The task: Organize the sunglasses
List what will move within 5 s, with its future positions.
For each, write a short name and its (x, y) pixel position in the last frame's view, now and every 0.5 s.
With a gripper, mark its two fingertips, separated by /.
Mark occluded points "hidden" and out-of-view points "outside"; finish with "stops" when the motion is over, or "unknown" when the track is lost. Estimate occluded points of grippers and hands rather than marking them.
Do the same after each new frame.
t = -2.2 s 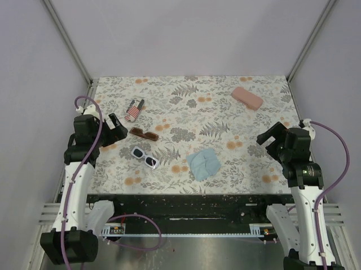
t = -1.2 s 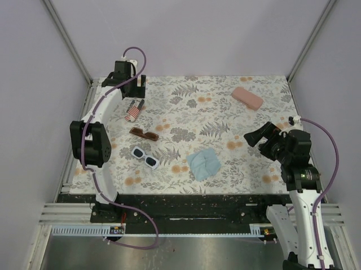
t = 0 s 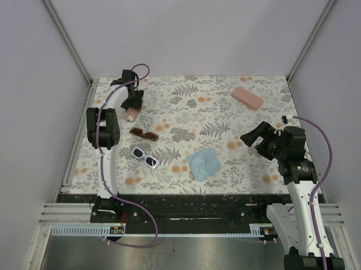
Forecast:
flag-print glasses case: (134, 110) (152, 109) (182, 112) (188, 132) (187, 142) (190, 143) (193, 144) stops
robot's left gripper: (128, 109)/(138, 111) (147, 110)/(156, 108) (182, 112)/(188, 110) (184, 130)/(194, 135) (181, 139)/(191, 144) (191, 138)/(202, 142) (177, 128)/(187, 127) (151, 126)/(162, 123) (137, 129)/(152, 126) (136, 131)/(151, 129) (135, 131)/(151, 129)
robot's right gripper: (241, 137)/(255, 146) (237, 136)/(250, 144) (229, 132)/(238, 139) (230, 131)/(240, 140) (231, 137)/(242, 148) (231, 140)/(242, 151) (217, 140)/(232, 149) (199, 133)/(214, 143) (193, 136)/(208, 145) (191, 137)/(203, 144) (191, 140)/(202, 146)

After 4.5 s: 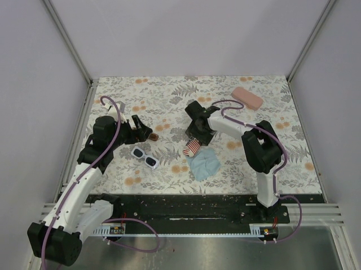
flag-print glasses case: (195, 145) (196, 145) (184, 139) (183, 124) (184, 124) (184, 124) (184, 124) (184, 127) (184, 130) (185, 132) (187, 132)
robot's left gripper: (136, 131)/(151, 129) (135, 131)/(150, 129) (139, 134)/(154, 132) (168, 133)/(174, 132) (180, 130)/(183, 130) (184, 130)/(186, 130) (185, 129)/(186, 128) (185, 129)/(186, 129) (179, 132)/(185, 132) (176, 141)/(185, 140) (178, 137)/(185, 134)
robot's right gripper: (191, 137)/(202, 144) (191, 140)/(202, 146) (179, 133)/(187, 138) (181, 122)/(180, 122) (182, 123)/(179, 125) (183, 122)/(180, 124) (184, 121)/(180, 124) (185, 121)/(181, 123) (184, 124)/(188, 125) (187, 133)/(197, 136) (196, 125)/(207, 130)

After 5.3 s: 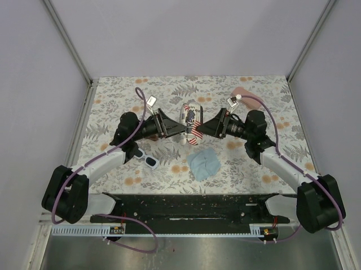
flag-print glasses case: (192, 123) (192, 122) (186, 120) (188, 129) (188, 133) (186, 135) (186, 133) (186, 132) (189, 133) (196, 134) (201, 128)
robot's left gripper: (184, 129)/(186, 127) (185, 127)/(184, 124) (177, 125)/(182, 125) (180, 134)/(185, 132) (179, 136)/(187, 136) (177, 138)/(186, 138) (177, 136)/(186, 136) (178, 135)/(186, 135) (169, 132)/(181, 131) (155, 132)/(167, 128) (152, 133)/(165, 130)
robot's right gripper: (196, 128)/(200, 130) (201, 126)/(199, 125) (200, 125)/(204, 126) (197, 124)/(201, 126) (191, 125)/(203, 128) (190, 130)/(202, 133) (188, 130)/(199, 133) (188, 131)/(196, 133) (192, 134)/(202, 135) stops

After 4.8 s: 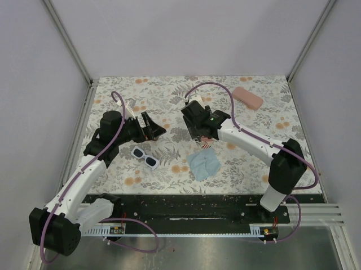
flag-print glasses case: (202, 131) (199, 122) (188, 125) (186, 132) (183, 138) (176, 140) stops
robot's left gripper: (152, 133)/(165, 130) (151, 134)/(164, 131) (150, 133)/(163, 131) (135, 131)/(149, 128) (135, 133)/(148, 130) (135, 135)/(149, 132) (136, 135)/(149, 132) (143, 138)/(154, 134) (146, 138)/(156, 133) stops
robot's right gripper: (196, 131)/(209, 126) (198, 120)/(209, 122) (185, 128)/(195, 119) (192, 137)/(196, 126) (180, 146)/(180, 136) (179, 146)/(181, 133) (183, 146)/(196, 131) (199, 126)/(219, 129) (192, 138)/(207, 148) (185, 139)/(195, 149) (190, 133)/(192, 135)

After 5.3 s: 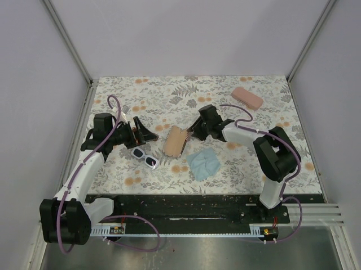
light blue cleaning cloth: (204, 164) (204, 164) (204, 164) (204, 164) (204, 163) (207, 159) (216, 147) (222, 142) stops
light blue cleaning cloth: (203, 165) (203, 165) (203, 165) (203, 165) (203, 165) (200, 162) (192, 157) (202, 172) (203, 168) (195, 150) (194, 143)
robot's left gripper: (146, 142)/(156, 137) (148, 143)/(160, 140) (181, 157)/(194, 161) (192, 163)/(203, 168) (199, 164)/(201, 166) (196, 159)/(196, 159) (186, 164)/(186, 164) (206, 161)/(206, 161) (203, 160)/(203, 160) (194, 130)/(207, 132) (184, 142)/(197, 145)
robot's right gripper: (188, 130)/(193, 134) (192, 132)/(200, 137) (213, 158)/(220, 161) (216, 166)/(220, 168) (217, 165)/(217, 165) (220, 157)/(220, 157) (232, 134)/(238, 138) (238, 135)/(249, 142) (234, 145)/(242, 151) (230, 154)/(236, 159) (225, 153)/(225, 153)

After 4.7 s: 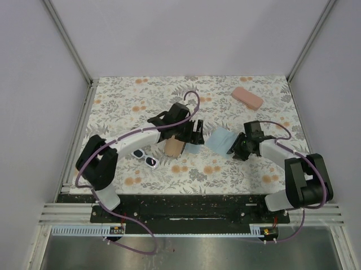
light blue cleaning cloth: (222, 142) (221, 143) (217, 149) (214, 151) (214, 151) (215, 149) (216, 149) (218, 146) hidden hidden hidden
light blue cleaning cloth: (193, 146) (195, 140) (195, 139) (195, 139) (195, 139) hidden hidden hidden (195, 139) stops
robot's left gripper: (190, 139)/(203, 142) (182, 145)/(196, 149) (189, 153)/(202, 158) (189, 154)/(202, 158) (188, 156)/(201, 160) (197, 156)/(207, 161) (199, 155)/(208, 160) (203, 157)/(210, 163) (208, 156)/(214, 161) (210, 158)/(214, 163) (213, 159)/(213, 159)
robot's right gripper: (228, 153)/(233, 157) (225, 155)/(225, 155) (221, 160)/(221, 160) (211, 153)/(211, 153) (204, 147)/(213, 152) (229, 143)/(233, 146) (227, 148)/(229, 149) (226, 146)/(226, 146) (223, 145)/(223, 145) (222, 140)/(222, 140) (224, 139)/(224, 139)

